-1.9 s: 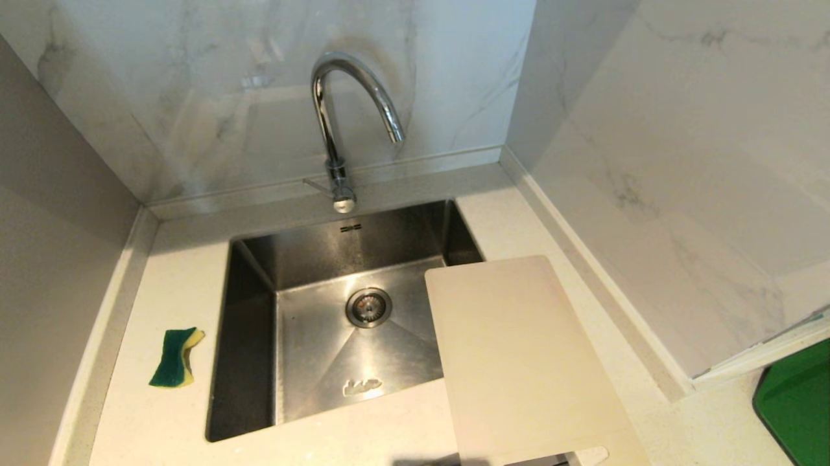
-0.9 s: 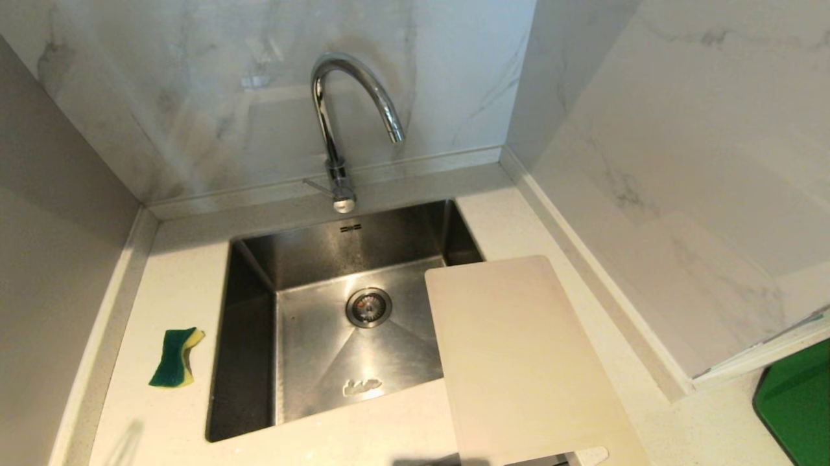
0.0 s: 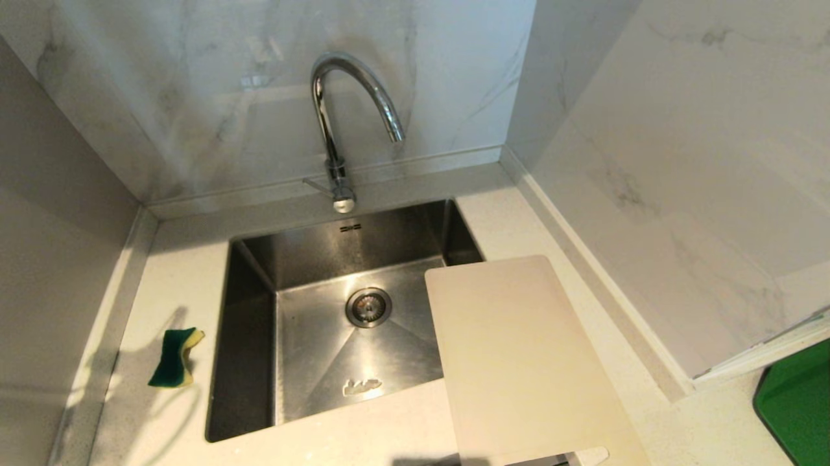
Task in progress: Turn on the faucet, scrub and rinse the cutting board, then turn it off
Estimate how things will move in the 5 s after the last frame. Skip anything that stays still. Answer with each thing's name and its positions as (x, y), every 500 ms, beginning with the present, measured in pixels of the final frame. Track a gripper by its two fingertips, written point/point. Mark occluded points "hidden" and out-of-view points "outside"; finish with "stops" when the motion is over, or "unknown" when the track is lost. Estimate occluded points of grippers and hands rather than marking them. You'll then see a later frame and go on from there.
robot's left gripper: outside outside (144, 69)/(146, 69) (283, 160)/(284, 160) (322, 174)/(323, 174) (314, 184)/(340, 168) (287, 175)/(325, 143) (277, 187)/(318, 153) (276, 193)/(320, 160) (280, 205)/(323, 174) (279, 212)/(322, 182)

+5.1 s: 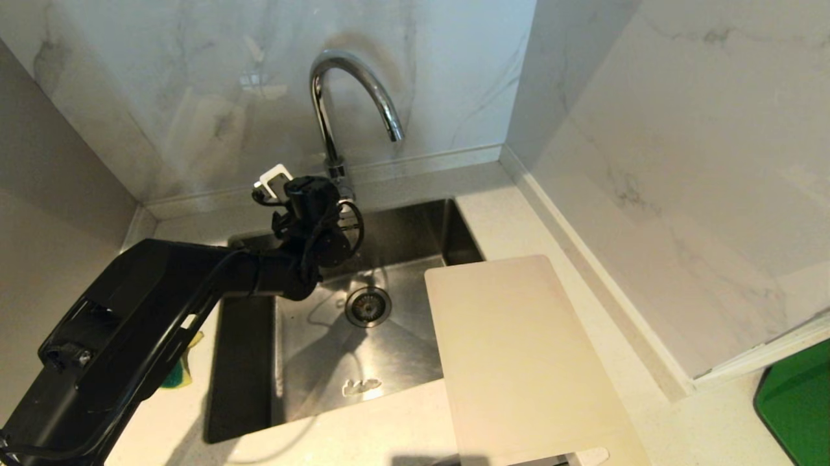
robot's left gripper: (279, 212)/(321, 182) (274, 212)/(316, 182) (268, 210)/(310, 180) (275, 226)/(313, 193) (282, 235)/(319, 200) (287, 239)/(323, 203) (286, 225)/(324, 189) (272, 184)/(317, 149) (207, 151)/(269, 124) (144, 193)/(177, 189) (133, 303)/(135, 303)

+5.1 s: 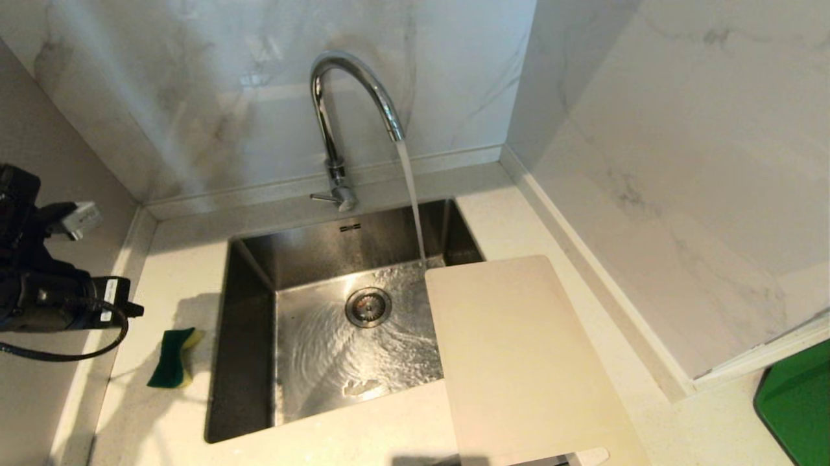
green and yellow sponge: (175, 357) (175, 357) (175, 357) (175, 357) (175, 357) (166, 333) (132, 264) (61, 180) hidden hidden hidden
robot's left gripper: (136, 314)/(137, 314) (140, 354)/(144, 353) (143, 355)/(187, 348) (145, 362)/(197, 351) (174, 358)/(175, 358) (170, 348)/(171, 348) (138, 267)/(139, 266) (39, 170)/(40, 169) outside outside outside

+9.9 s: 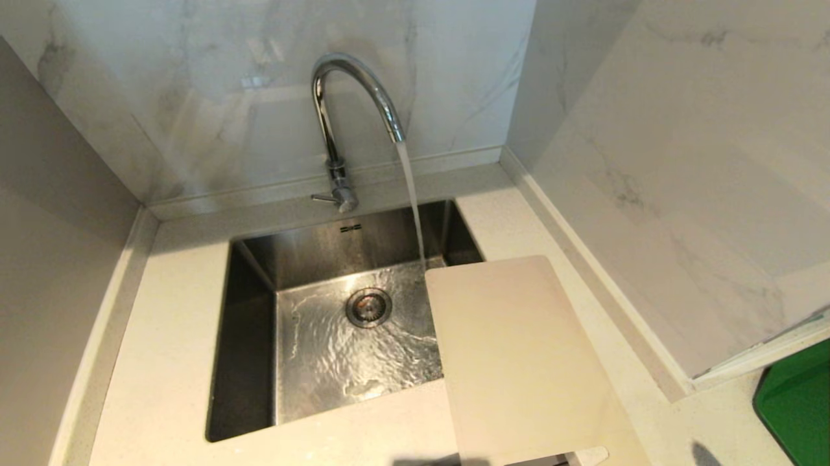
robot's right gripper: outside outside (783, 293)/(784, 292) (721, 330)/(722, 329) (675, 415)/(675, 413) (631, 464)/(636, 438) outside/(603, 407) outside/(592, 402) outside/(574, 411) outside/(566, 435) outside/(563, 438)

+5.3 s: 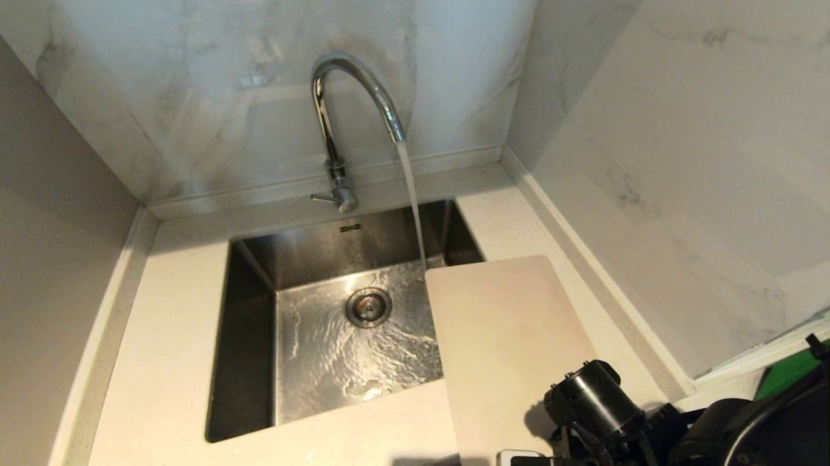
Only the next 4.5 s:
robot's right gripper: outside/(560, 441) outside/(560, 446) outside/(560, 446) outside/(568, 442) outside/(565, 447) outside/(555, 464) outside outside outside outside

